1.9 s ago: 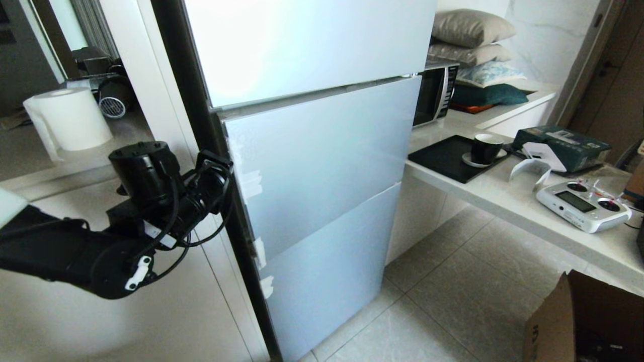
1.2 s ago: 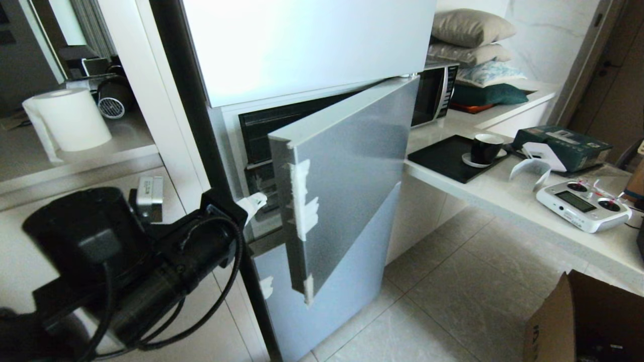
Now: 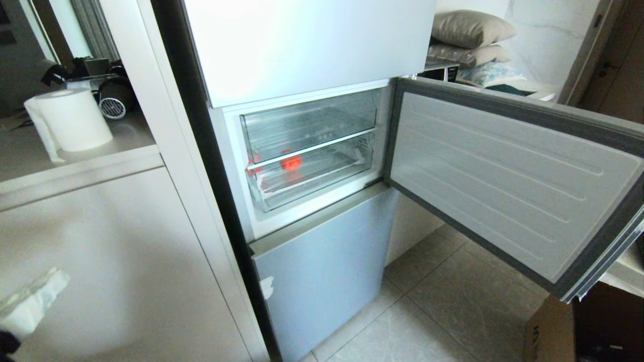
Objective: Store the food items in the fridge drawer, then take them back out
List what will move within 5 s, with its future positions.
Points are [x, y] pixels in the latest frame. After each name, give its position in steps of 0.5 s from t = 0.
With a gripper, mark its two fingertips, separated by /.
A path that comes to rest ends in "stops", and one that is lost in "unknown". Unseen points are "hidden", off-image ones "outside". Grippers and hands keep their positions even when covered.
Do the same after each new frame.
silver middle fridge door: [515, 185] [518, 184] [516, 184] [539, 191] [594, 202] [625, 221] [635, 239] stops
clear plastic drawer: [314, 172] [314, 172] [312, 172] [344, 173] [428, 177] [505, 189] [535, 196] stops
small orange pumpkin: [291, 161] [291, 161] [290, 161] [320, 161] [396, 163] [463, 171] [490, 176] stops
red apple: [253, 164] [253, 164] [251, 165] [283, 163] [326, 159] hidden hidden hidden hidden hidden hidden
robot's left gripper: [49, 262]/[52, 262] outside outside stops
robot's right gripper: outside outside outside outside outside outside outside [627, 256]/[640, 255] [485, 204]/[517, 206] [461, 185]/[497, 186] [451, 182]/[488, 183]

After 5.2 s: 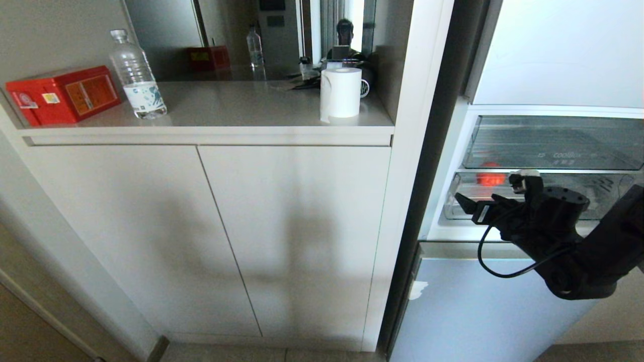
clear plastic drawer: [535, 196] [535, 196] [535, 196] [535, 196] [535, 196] [536, 197] [545, 203] [554, 213] [558, 220] stops
small orange pumpkin: [490, 176] [490, 176] [490, 176] [490, 176] [490, 176] [491, 177] [501, 186] [512, 197] [519, 204] stops
robot's right gripper: [448, 181]/[485, 182] [442, 175]/[478, 176] [439, 173]/[475, 174] [439, 174]/[472, 174] [437, 173]/[445, 173] [437, 176]/[438, 176] [449, 183]/[450, 183] [458, 208]/[459, 208] [451, 225]/[475, 223] [477, 244]/[519, 243] [535, 197]/[570, 200]

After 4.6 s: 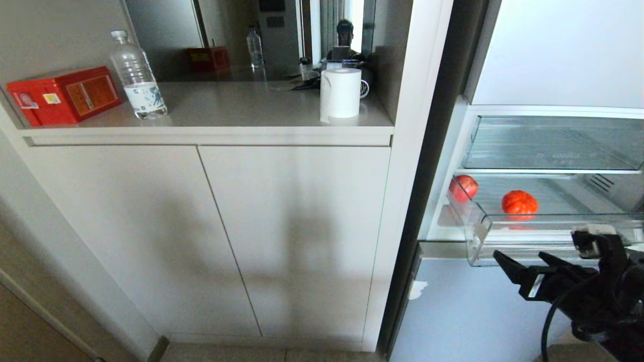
clear plastic drawer: [558, 220] [558, 220] [558, 220] [559, 221] [561, 226] [563, 231] [565, 233] [565, 233] [565, 235] [569, 244] [573, 252]
small orange pumpkin: [519, 204] [519, 204] [519, 204] [520, 205] [523, 210] [529, 214] [530, 216] [530, 216] [531, 217] [539, 226] [546, 232]
red apple: [463, 188] [463, 188] [463, 188] [463, 189] [466, 193] [469, 197] [471, 198] [471, 198] [471, 199] [475, 206] [480, 211]
robot's right gripper: [487, 239]/[533, 241] [540, 188]/[569, 191] [542, 170]/[543, 170] [527, 189]/[528, 189] [532, 207]/[533, 207] [551, 212]/[552, 212] [559, 203]/[560, 203] [566, 207]/[568, 208] [595, 216]/[596, 216] [607, 228]/[608, 228] [621, 238]/[622, 238]

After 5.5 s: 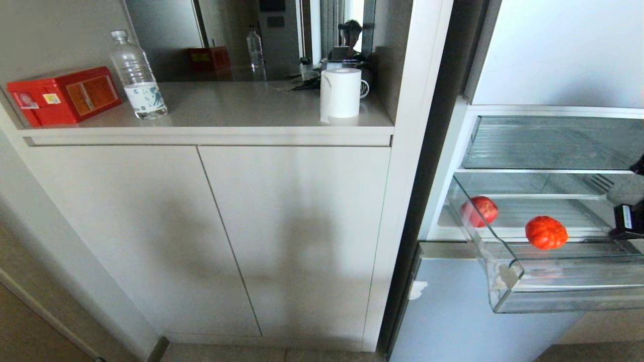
silver middle fridge door: [635, 239] [635, 239] [635, 239] [635, 239] [635, 239] [635, 239] [635, 239] [635, 239] [610, 220] [580, 197] [543, 187]
clear plastic drawer: [573, 252] [573, 252] [573, 252] [573, 252] [573, 252] [573, 252] [573, 252] [573, 252] [516, 237] [446, 217] [376, 208]
small orange pumpkin: [546, 232] [546, 232] [546, 232] [546, 232] [544, 234] [542, 234] [570, 221] [621, 209] hidden hidden hidden
red apple: [480, 211] [480, 211] [480, 211] [480, 211] [480, 211] [480, 211] [480, 211] [480, 211] [432, 205] [371, 197] [313, 195]
robot's right gripper: [601, 221]/[603, 221] [567, 202]/[577, 204] [536, 198]/[568, 203] [520, 204]/[558, 210] [507, 211]/[547, 217] [508, 215]/[537, 220] [520, 200]/[551, 206] [580, 184]/[620, 190] outside outside outside

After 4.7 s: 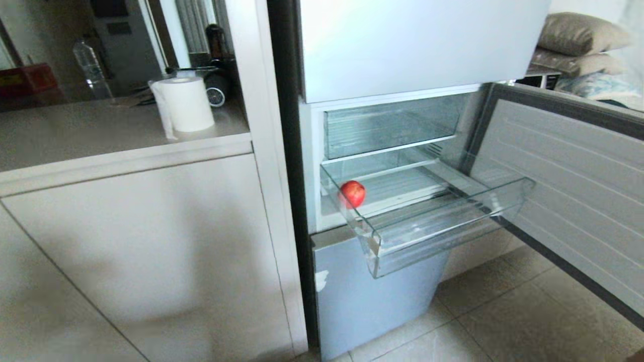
silver middle fridge door: [570, 189] [544, 187] stops
clear plastic drawer: [423, 210] [377, 208] stops
red apple: [351, 194] [314, 195] stops

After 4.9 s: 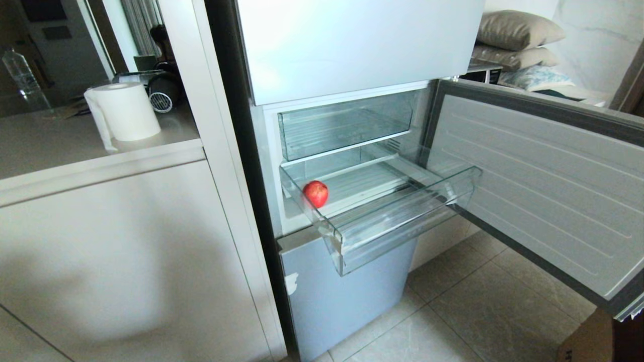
silver middle fridge door: [545, 187] [545, 187] [577, 192] hidden hidden hidden hidden hidden hidden hidden hidden
clear plastic drawer: [379, 208] [379, 208] [435, 213] [499, 233] [564, 255] [582, 261] stops
red apple: [315, 194] [315, 194] [362, 195] [421, 204] [481, 214] [497, 217] stops
robot's right gripper: outside outside outside outside outside [596, 200]/[597, 201] [541, 189]/[546, 190] [507, 187]/[534, 194] [491, 194]/[524, 203] [480, 193]/[514, 204] [474, 193]/[509, 204]

